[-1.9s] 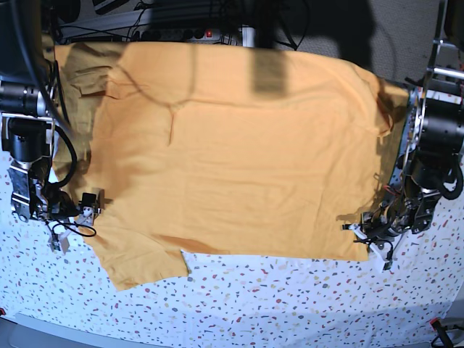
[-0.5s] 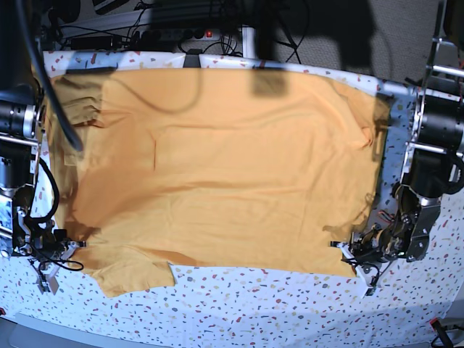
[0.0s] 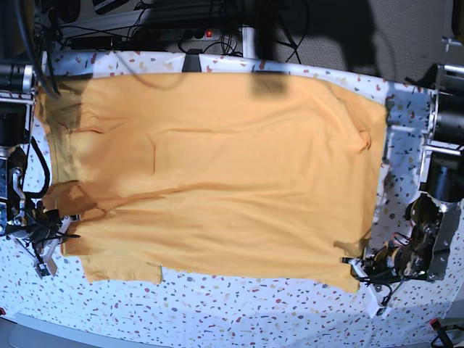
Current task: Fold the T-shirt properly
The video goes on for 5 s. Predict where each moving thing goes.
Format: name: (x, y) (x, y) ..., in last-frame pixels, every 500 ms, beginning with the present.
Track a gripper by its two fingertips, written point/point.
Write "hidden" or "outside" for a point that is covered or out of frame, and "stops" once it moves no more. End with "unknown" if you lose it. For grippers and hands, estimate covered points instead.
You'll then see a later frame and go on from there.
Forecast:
orange T-shirt: (212, 176) (209, 159) (209, 147) (208, 137) (206, 133) (206, 128) (206, 127) (206, 127) (206, 127) (207, 126) (209, 124)
robot's left gripper: (355, 271)/(354, 271) (370, 240)/(369, 240) (375, 227)/(374, 227) (374, 188)/(373, 188) (376, 159)/(375, 159) (377, 139)/(376, 139) (388, 142)/(368, 132) (400, 163)/(378, 157) (377, 163)/(354, 158) stops
robot's right gripper: (70, 242)/(70, 242) (63, 232)/(63, 233) (51, 196)/(51, 196) (56, 173)/(55, 173) (63, 143)/(63, 143) (54, 132)/(53, 132) (64, 118)/(44, 129) (60, 204)/(38, 211) (85, 213)/(68, 214) (98, 198)/(98, 198) (116, 191)/(116, 191)

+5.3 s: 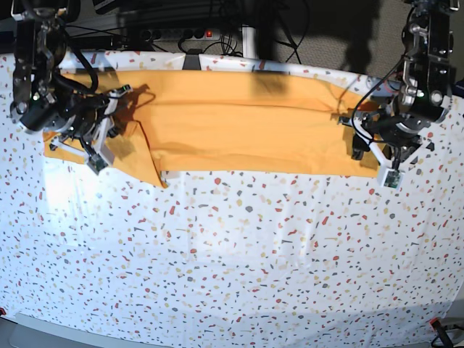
robot's left gripper: (376, 163)/(353, 157) (376, 163)/(353, 157) (387, 174)/(364, 167) (392, 170)/(369, 163) (381, 151)/(362, 147) (366, 139)/(350, 136) (371, 147)/(354, 143) (398, 159)/(382, 156) (386, 144)/(376, 144) (366, 138)/(356, 138) (363, 144)/(362, 144)
robot's right gripper: (124, 138)/(123, 139) (74, 124)/(73, 125) (93, 119)/(76, 131) (108, 142)/(89, 157) (115, 144)/(95, 162) (115, 143)/(95, 161) (115, 142)/(95, 160) (115, 141)/(95, 159) (117, 139)/(97, 157) stops

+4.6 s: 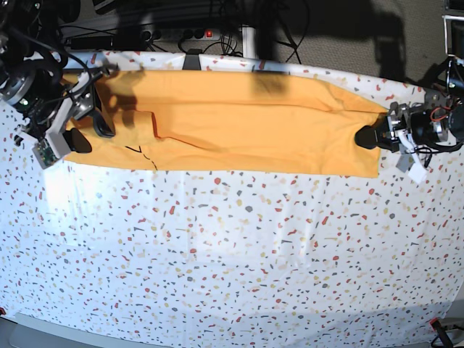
orange T-shirt: (211, 122) (212, 126) (199, 125) (185, 124) (169, 123) (161, 122) stops
robot's left gripper: (366, 138)/(356, 138) (364, 151)/(363, 151) (349, 155)/(348, 154) (286, 147)/(284, 145) (235, 145)/(232, 144) (203, 134)/(201, 133) (183, 136)/(164, 120) (168, 188)/(147, 164) (275, 167)/(250, 154) (262, 148)/(238, 136) (197, 132)/(175, 119)
robot's right gripper: (116, 138)/(97, 156) (117, 138)/(97, 156) (129, 162)/(107, 177) (138, 191)/(114, 207) (140, 193)/(116, 210) stops

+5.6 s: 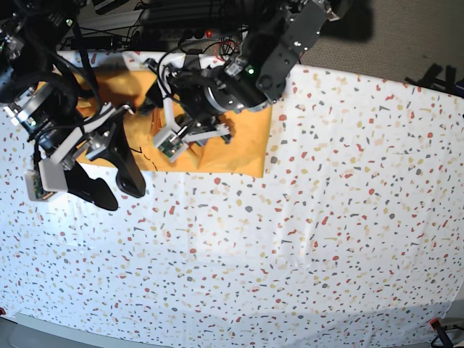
orange T-shirt: (158, 122) (158, 122) (158, 122) (158, 122) (158, 122) (158, 122) (158, 149) (186, 181) (204, 195) stops
robot's left gripper: (164, 126)/(145, 108) (196, 162)/(175, 140) (179, 151)/(161, 133) (177, 155)/(161, 138) (187, 172)/(170, 152) (200, 128)/(186, 109) (200, 149)/(186, 132) (250, 181)/(233, 167) (262, 184)/(245, 172) stops
robot's right gripper: (143, 195)/(118, 213) (145, 199)/(120, 218) (146, 205)/(121, 224) (146, 205)/(121, 224) (146, 205)/(121, 224) (146, 205)/(121, 224) (144, 205)/(119, 223) (144, 205)/(119, 223) (117, 245)/(89, 260) (62, 260)/(43, 263) (40, 258)/(22, 255)

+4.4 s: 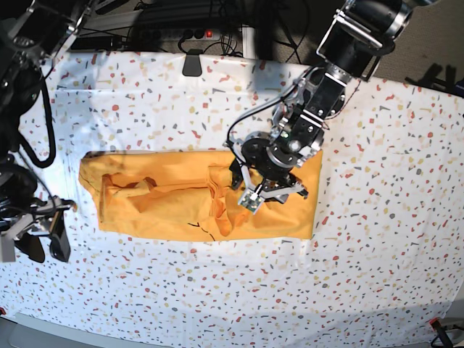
orange T-shirt: (204, 195) (204, 195) (204, 195) (204, 195) (207, 194) (211, 195) (225, 198) (250, 198) (266, 196) stops
robot's left gripper: (262, 184)/(245, 172) (263, 184)/(246, 171) (263, 183)/(246, 171) (263, 184)/(246, 171) (265, 183)/(248, 171) (265, 183)/(248, 171) (265, 184)/(248, 171) (263, 186)/(246, 174) (287, 192)/(270, 178) (297, 203)/(279, 188) (364, 212)/(345, 202)
robot's right gripper: (72, 262)/(50, 267) (37, 258)/(23, 255) (43, 262)/(18, 258) (71, 226)/(54, 217) (107, 228)/(90, 217) (128, 213)/(120, 210) (134, 255)/(133, 255) (210, 272)/(208, 272) (225, 272)/(224, 272) (225, 273)/(223, 273) (221, 273)/(219, 272)

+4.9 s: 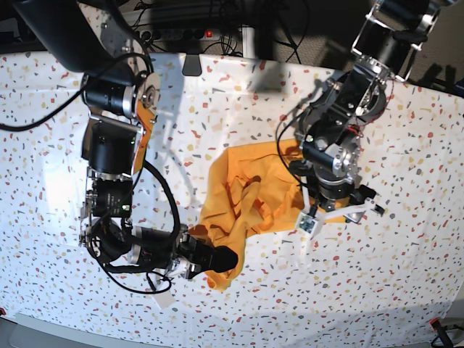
orange T-shirt: (270, 194) (268, 195) (259, 197) (258, 196) (260, 194) (262, 196) stops
robot's left gripper: (349, 218)/(329, 207) (357, 199)/(338, 189) (316, 191)/(296, 182) (311, 192)/(292, 182) (312, 192)/(293, 182) (324, 211)/(304, 200) (346, 226)/(327, 215) (363, 257)/(342, 248) (274, 246)/(252, 233) (278, 229)/(257, 217) (273, 243)/(251, 230)
robot's right gripper: (225, 273)/(223, 273) (209, 272)/(208, 271) (233, 276)/(232, 276) (265, 263)/(263, 262) (287, 262)/(274, 260) (291, 278)/(281, 276) (257, 335)/(238, 335) (158, 298)/(141, 297) (110, 235)/(94, 233) (102, 238)/(87, 236) (103, 241)/(88, 238)

